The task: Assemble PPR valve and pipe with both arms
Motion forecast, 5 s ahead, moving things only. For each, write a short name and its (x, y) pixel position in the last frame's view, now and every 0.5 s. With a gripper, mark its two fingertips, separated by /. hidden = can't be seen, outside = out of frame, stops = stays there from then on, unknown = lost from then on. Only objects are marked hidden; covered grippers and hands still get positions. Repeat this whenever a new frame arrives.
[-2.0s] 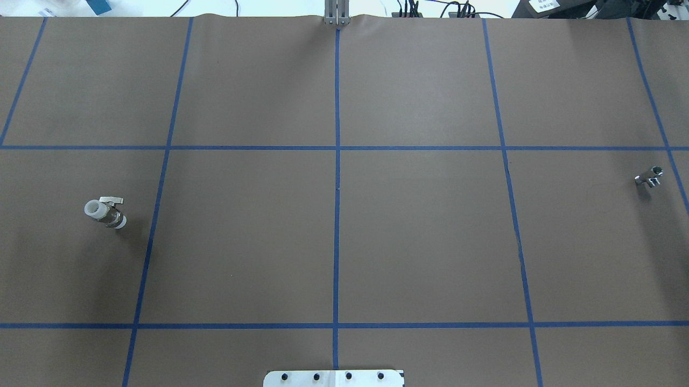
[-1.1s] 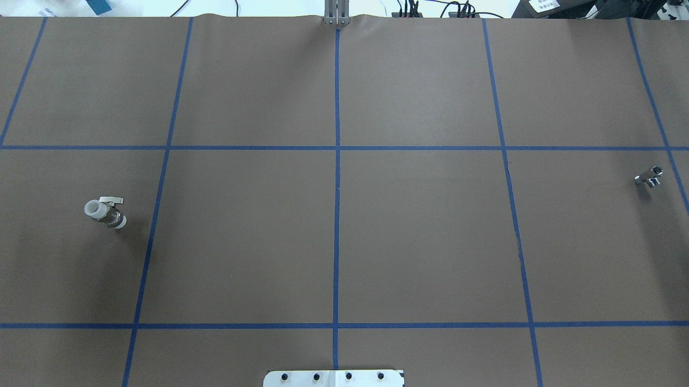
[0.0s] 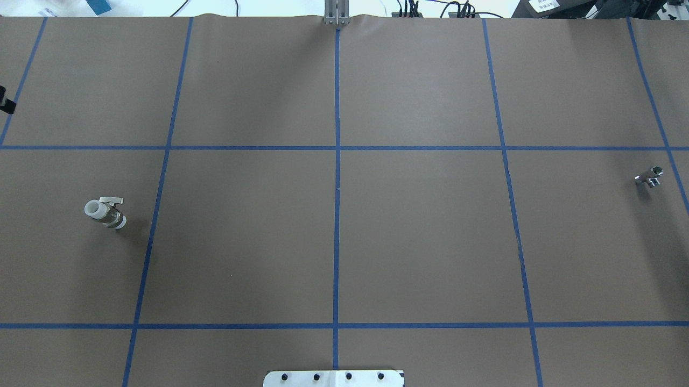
white PPR valve: (105, 213) (105, 213) (105, 213) (105, 213) (105, 213) (105, 213) (105, 213) (105, 213) (106, 211) (173, 192) (264, 175)
robot's left gripper: outside/(36, 115) (69, 154)/(111, 156) (80, 175)/(122, 176) (75, 189)/(116, 191) (79, 199)/(120, 201) (82, 204)/(122, 207) (83, 208)/(120, 211) (92, 212)/(115, 214) (86, 214)/(107, 216) (158, 185)/(183, 184) (288, 169)/(311, 165)

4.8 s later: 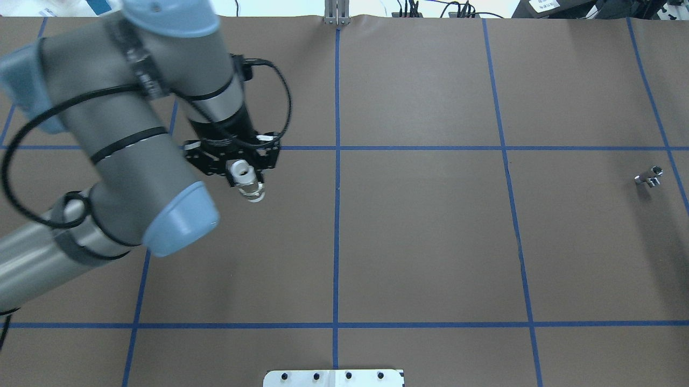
white PPR valve: (247, 180) (295, 166) (338, 156) (338, 159) stops
robot's left gripper: (245, 180)/(270, 177) (322, 149)/(343, 146) (327, 156)/(346, 154) (328, 160)/(347, 158) (328, 161)/(347, 159) (326, 162)/(346, 160) (319, 160)/(355, 156) (285, 122)/(328, 121) (167, 87)/(213, 95) (144, 91)/(190, 101) (144, 93)/(190, 103)
robot's right gripper: outside outside outside outside outside outside outside outside (673, 139)/outside (639, 153)/(672, 145) (631, 167)/(661, 157)

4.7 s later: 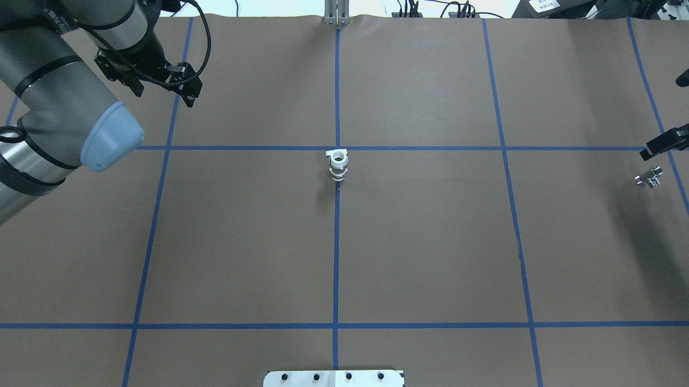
chrome pipe fitting: (649, 177) (649, 177) (649, 177) (649, 177) (649, 177) (650, 175) (653, 169) (655, 164) (636, 110) (562, 83) (483, 93)
robot's left gripper: (143, 92)/(190, 103) (144, 93)/(190, 104) (144, 93)/(191, 104) (144, 93)/(191, 104) (143, 95)/(190, 105) (143, 95)/(189, 106) (143, 96)/(190, 106) (143, 96)/(190, 106) (143, 96)/(189, 106) (115, 91)/(159, 105) (54, 92)/(96, 110)
robot's right gripper: (638, 159)/(670, 150) (627, 170)/(657, 160) (630, 177)/(661, 167) (633, 181)/(661, 172) (634, 182)/(654, 176) (633, 182)/(651, 176) (636, 183)/(650, 178) (641, 175)/(650, 173) (633, 120)/(644, 119) (563, 76)/(575, 76) (440, 102)/(453, 106)

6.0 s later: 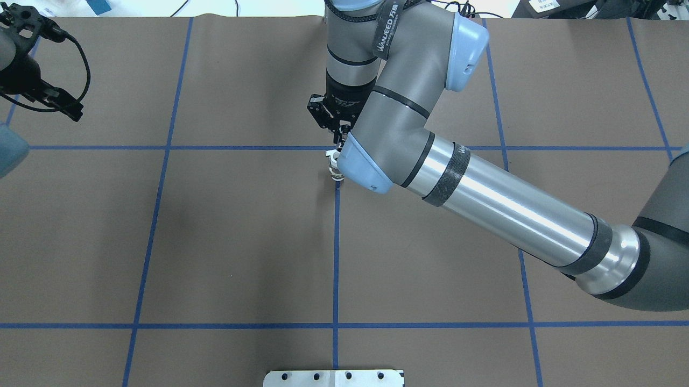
chrome pipe fitting: (341, 138) (338, 141) (334, 144) (334, 145) (334, 146) (335, 147) stops
robot's right gripper: (337, 141)/(350, 144) (330, 143)/(342, 145) (328, 146)/(341, 149) (329, 147)/(341, 149) (330, 148)/(342, 150) stops

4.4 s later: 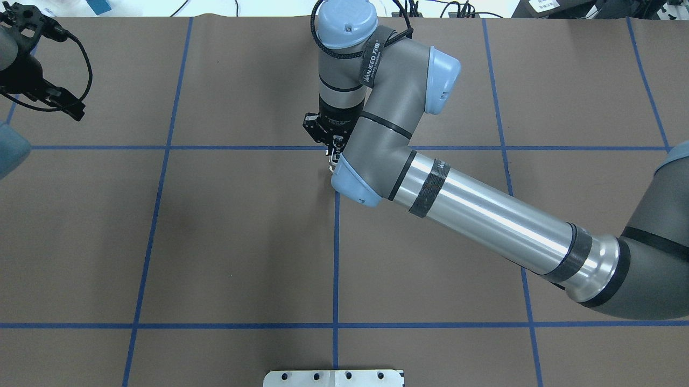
robot's left gripper: (39, 97)/(79, 116) (38, 98)/(78, 116) (37, 98)/(78, 116) (38, 98)/(78, 117) (37, 98)/(78, 116) (38, 98)/(78, 116) (38, 97)/(78, 116) (38, 97)/(78, 116) (38, 98)/(79, 116) (36, 95)/(76, 114) outside/(32, 110)
robot's right gripper: (331, 153)/(342, 155) (330, 153)/(342, 156) (320, 149)/(352, 155) (315, 146)/(357, 154) (314, 145)/(356, 154) (315, 145)/(352, 154) (331, 152)/(343, 155) (331, 150)/(344, 154) (319, 143)/(353, 153) (344, 119)/(388, 134) (479, 110)/(526, 115)

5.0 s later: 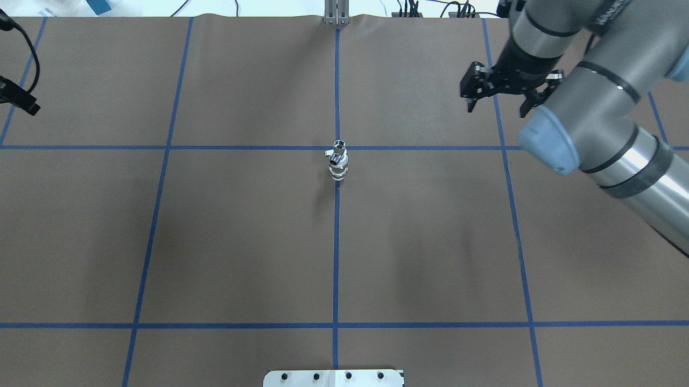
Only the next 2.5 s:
robot's left gripper: (1, 91)/(41, 111) outside outside outside stops
robot's right gripper: (466, 112)/(513, 117) (620, 117)/(665, 113) outside outside outside outside

